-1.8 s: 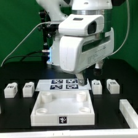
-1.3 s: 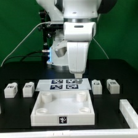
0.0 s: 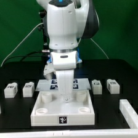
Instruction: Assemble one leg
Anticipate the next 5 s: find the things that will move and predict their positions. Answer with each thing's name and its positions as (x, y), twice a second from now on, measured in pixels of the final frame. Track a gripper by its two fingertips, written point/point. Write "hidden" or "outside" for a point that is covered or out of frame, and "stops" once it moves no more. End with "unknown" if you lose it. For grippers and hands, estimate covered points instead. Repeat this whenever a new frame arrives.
white square tabletop: (63, 107) (63, 107) (63, 107) (63, 107) (75, 111) (90, 117) (97, 118) stops
gripper: (66, 100)/(66, 91) (66, 97)/(66, 94) (66, 96)/(66, 95) (65, 96)/(65, 95) (74, 98)/(74, 98) (89, 105)/(89, 104) (94, 105)/(94, 104) (94, 106)/(93, 103) (95, 110)/(92, 99) (94, 110)/(91, 99) (96, 100)/(96, 90)

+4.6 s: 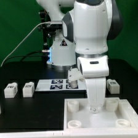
gripper: (94, 110)/(91, 99) (98, 98)/(98, 88) (116, 90)/(131, 84) (115, 87)/(135, 84) (110, 83)/(129, 80) (108, 80)/(126, 80) (108, 82)/(126, 82) (107, 85)/(124, 85) (108, 86)/(122, 86) (111, 86)/(119, 86) (111, 86)/(119, 86)

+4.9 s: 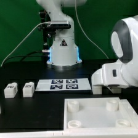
white table leg with tags: (114, 86) (114, 77) (118, 67) (119, 69) (118, 71) (117, 75) (122, 95) (125, 102) (125, 105) (125, 110) (125, 109)
gripper: (111, 86)/(119, 86) (110, 76)/(119, 76) (111, 64)/(120, 64) (116, 66)/(126, 64) (110, 67)/(122, 65) (109, 72)/(120, 70) (114, 90)/(125, 88) (118, 98)/(129, 95) (117, 100)/(128, 98) (118, 105)/(129, 103) (118, 106)/(130, 104)

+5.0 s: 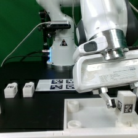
gripper: (118, 106)/(130, 104) (111, 108)/(137, 103) (111, 108)/(137, 103) (115, 101)/outside (115, 103)/outside (113, 104)/outside (118, 103)/(133, 98) (118, 101)/(133, 100) (120, 104)/(131, 107) (124, 103)/(132, 107) (115, 100)/outside

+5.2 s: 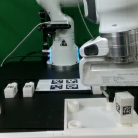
gripper: (114, 101)/outside (111, 106)/(137, 101) (118, 104)/(134, 102) (117, 104)/(130, 106) (120, 103)/(127, 107) (113, 102)/(137, 107) (111, 106)/outside (116, 106)/(135, 101) (117, 104)/(131, 104) (118, 103)/(127, 107) (121, 103)/(127, 108)

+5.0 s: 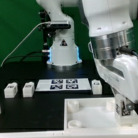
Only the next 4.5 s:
gripper: (121, 103)/(127, 108) (115, 102)/outside (113, 104)/outside (110, 107)/(137, 101) (117, 104)/(131, 104) (123, 102)/(129, 107) (125, 102)/(129, 109) (110, 104)/(134, 109) (107, 106)/(136, 105) (115, 106)/(129, 105)

